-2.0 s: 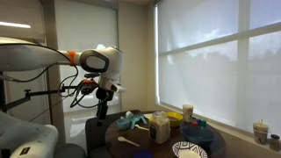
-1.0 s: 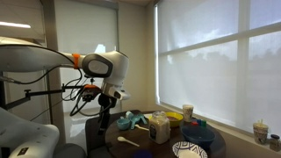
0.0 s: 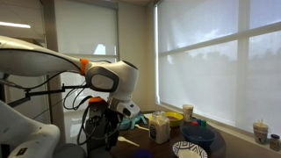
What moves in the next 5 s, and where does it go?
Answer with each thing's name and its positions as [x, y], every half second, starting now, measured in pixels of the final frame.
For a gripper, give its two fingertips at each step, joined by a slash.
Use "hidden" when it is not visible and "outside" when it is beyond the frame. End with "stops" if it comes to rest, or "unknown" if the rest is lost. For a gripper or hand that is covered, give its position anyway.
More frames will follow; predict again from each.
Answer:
gripper: [108, 150]/[106, 135] outside/[117, 142] outside/[128, 145] outside/[133, 146] outside/[135, 149] outside/[139, 151] outside/[140, 151] outside/[139, 154] outside outside outside

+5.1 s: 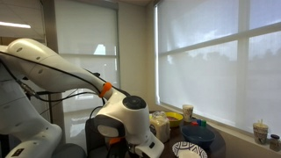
gripper: outside outside outside outside/[140, 156] outside/[137, 154] outside/[136, 154] outside outside outside outside outside

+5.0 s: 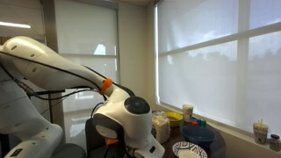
gripper: outside outside/[135, 155] outside outside outside outside outside outside outside outside/[138, 153] [143, 154]/[141, 150]

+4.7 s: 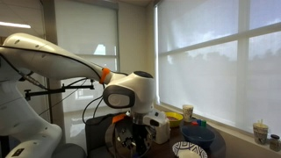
blue jar lid: [140, 156] [143, 154] [148, 151] [147, 148] [148, 144] [147, 143] [146, 143] [146, 145] stops
gripper: [141, 156]/[139, 152] [145, 153]/[142, 150] [150, 150]/[146, 148] [148, 145]/[145, 144] [150, 141]/[146, 140] [145, 142]/[142, 141] [141, 143]/[138, 143] [140, 149]/[137, 148] [144, 147]/[137, 146] [147, 141]/[136, 139] [144, 139]/[135, 135]

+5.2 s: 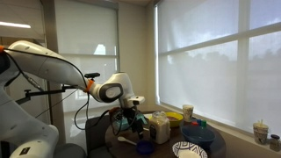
white plastic spoon: [127, 141] [127, 141] [127, 141] [127, 141] [127, 141] [127, 139] [126, 135] [124, 131] [125, 130] [141, 115] [143, 114]
gripper: [142, 138]/[135, 132] [136, 142]/[135, 134] [136, 143]/[136, 135] [132, 143]/[133, 135] [131, 145]/[133, 139] [133, 143]/[134, 141] [132, 139]/[133, 138] [131, 132]/[131, 131] [131, 132]/[132, 131] [148, 113]/[149, 112] [148, 114]/[149, 113]

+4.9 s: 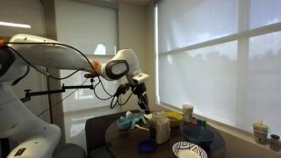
white plastic spoon: [142, 115] [152, 109] [159, 108] [166, 107] [166, 109] [164, 112] [164, 115] [163, 116] stops
gripper: [148, 114]/[149, 113] [157, 108]/[157, 107] [172, 102]/[171, 100] [173, 103]/[173, 102] [172, 105]/[172, 104] [171, 107]/[171, 106] [170, 111]/[169, 110] [170, 113]/[170, 112] [167, 115]/[168, 114] stops

